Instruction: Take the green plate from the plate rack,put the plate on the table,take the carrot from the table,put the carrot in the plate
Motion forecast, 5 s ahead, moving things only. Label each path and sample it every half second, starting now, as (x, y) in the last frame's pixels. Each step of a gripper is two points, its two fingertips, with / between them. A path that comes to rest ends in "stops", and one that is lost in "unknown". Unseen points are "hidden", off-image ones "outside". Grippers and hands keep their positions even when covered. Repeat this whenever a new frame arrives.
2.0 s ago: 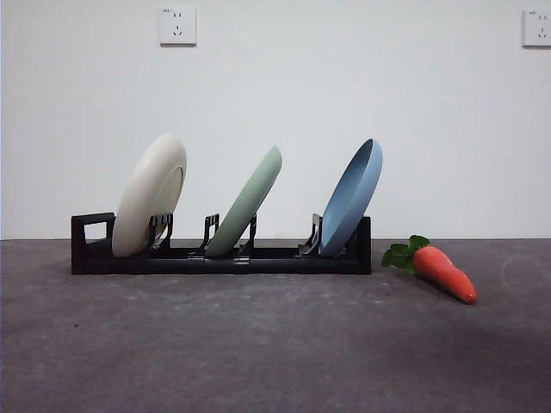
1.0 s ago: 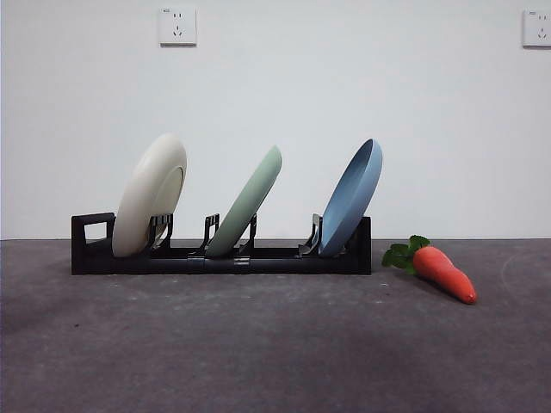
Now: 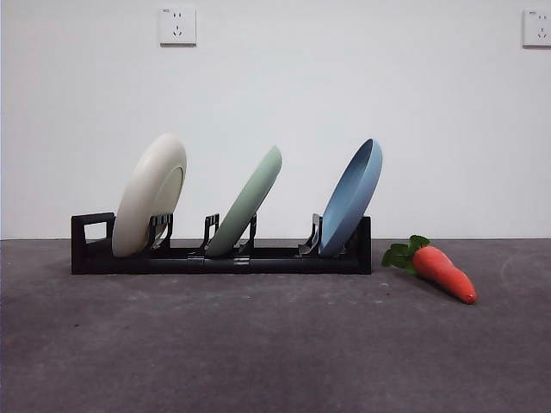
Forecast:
green plate: (244, 201) (244, 201) (244, 201) (244, 201) (244, 201) (247, 182) (257, 111) (236, 128) (237, 234) (265, 299) (266, 301)
left gripper: outside outside (221, 101)/(276, 90) (233, 146)/(286, 144) (254, 172)/(281, 175) (266, 151)/(276, 156) (277, 62)/(287, 68) (267, 94)/(276, 104) (263, 230)/(274, 244) (278, 310)/(294, 330) (303, 217)/(332, 250)

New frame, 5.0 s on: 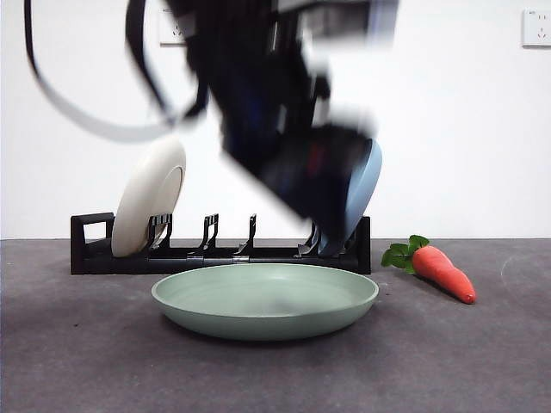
orange carrot with green leaves: (432, 268) (432, 268) (433, 268) (437, 263) (401, 250) (300, 251) (260, 278) stops
right gripper: outside (427, 182)/(498, 205) (400, 258)/(459, 259) (424, 268)/(454, 258) (388, 254)/(418, 243) (287, 255)/(319, 243) (243, 291)/(287, 277) (299, 180)/(367, 199) (375, 34)/(461, 94) outside outside

